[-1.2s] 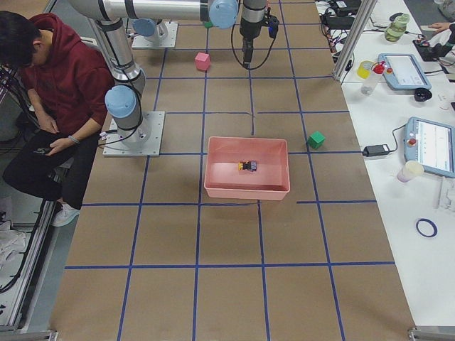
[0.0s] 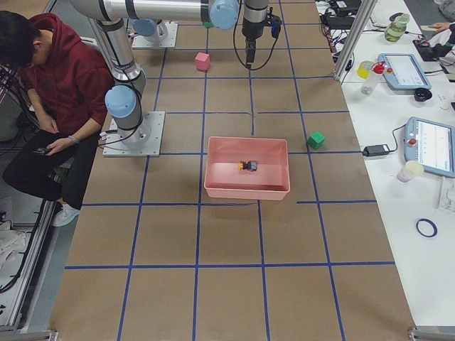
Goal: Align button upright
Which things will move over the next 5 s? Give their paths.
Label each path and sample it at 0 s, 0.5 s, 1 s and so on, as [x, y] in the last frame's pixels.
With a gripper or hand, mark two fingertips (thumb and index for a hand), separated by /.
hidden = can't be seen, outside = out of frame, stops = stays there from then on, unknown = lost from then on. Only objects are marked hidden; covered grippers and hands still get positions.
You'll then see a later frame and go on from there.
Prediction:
yellow-capped push button: [247, 166] [247, 166] [247, 166] [247, 166] [247, 166] [247, 166] [247, 166] [247, 166] [248, 163] [248, 161] [252, 150]
robot's right gripper: [248, 53]/[248, 67] [249, 54]/[249, 68] [252, 71]/[251, 85] [262, 105]/[261, 121] [261, 134]/[259, 150] [257, 149]/[254, 166] [254, 156]/[250, 173] [252, 161]/[249, 178] [249, 166]/[247, 177] [249, 165]/[247, 173] [259, 151]/[257, 159]

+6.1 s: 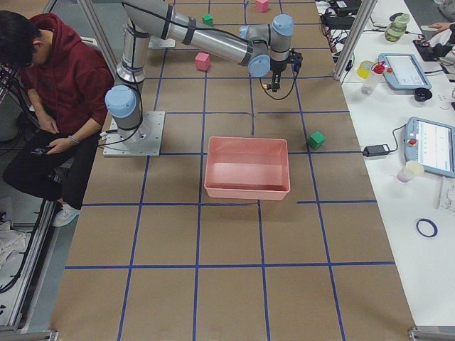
yellow-capped push button: [271, 87] [270, 76] [270, 72] stops
robot's left gripper: outside outside outside outside outside outside outside [250, 9]/[250, 18] [252, 33]/[251, 42] [257, 52]/[257, 60] [264, 63]/[265, 72]
robot's right gripper: [275, 84]/[274, 91] [274, 73]/[274, 80] [275, 67]/[275, 73] [272, 66]/[272, 73] [271, 67]/[272, 73] [270, 65]/[271, 73] [269, 59]/[271, 72] [261, 67]/[264, 80] [253, 60]/[256, 74] [245, 52]/[249, 65] [242, 53]/[245, 66]

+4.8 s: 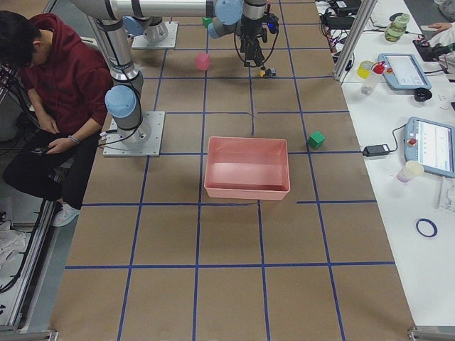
yellow-capped push button: [268, 72] [268, 72] [268, 72] [270, 70] [272, 66] [267, 64] [259, 65] [255, 69] [250, 72] stops
hand on the right: [48, 146]/[46, 153] [50, 144]/[46, 153] [50, 144]/[46, 153] [50, 143]/[46, 153] [50, 143]/[46, 153] [48, 145]/[46, 153] [48, 145]/[47, 153] [49, 145]/[48, 155] [52, 147]/[53, 158] [54, 150]/[56, 160] [55, 152]/[60, 163]
robot's left gripper: [262, 60]/[263, 69] [266, 67]/[267, 76] [262, 68]/[263, 77] [263, 70]/[263, 75] [269, 66]/[269, 71] [263, 62]/[263, 66] [255, 63]/[259, 67] [250, 67]/[255, 69] [245, 68]/[251, 71] [246, 70]/[252, 72] [250, 61]/[263, 64]

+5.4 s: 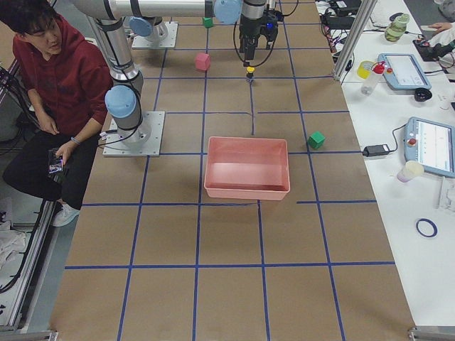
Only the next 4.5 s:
hand on the left: [58, 131]/[55, 134] [57, 130]/[54, 132] [53, 130]/[52, 134] [49, 131]/[50, 137] [45, 131]/[48, 139] [44, 132]/[46, 140] [44, 133]/[43, 141] [45, 133]/[43, 140] [49, 130]/[47, 136] [52, 129]/[49, 133]
hand on the right: [56, 154]/[63, 165] [54, 150]/[58, 162] [53, 148]/[54, 159] [51, 146]/[51, 156] [49, 144]/[47, 153] stops
robot's left gripper: [255, 47]/[266, 50] [251, 23]/[255, 30] outside/[248, 8] outside outside outside outside outside stops
robot's right gripper: [242, 53]/[246, 66] [242, 52]/[246, 64] [242, 49]/[245, 62] [244, 43]/[247, 56] stops

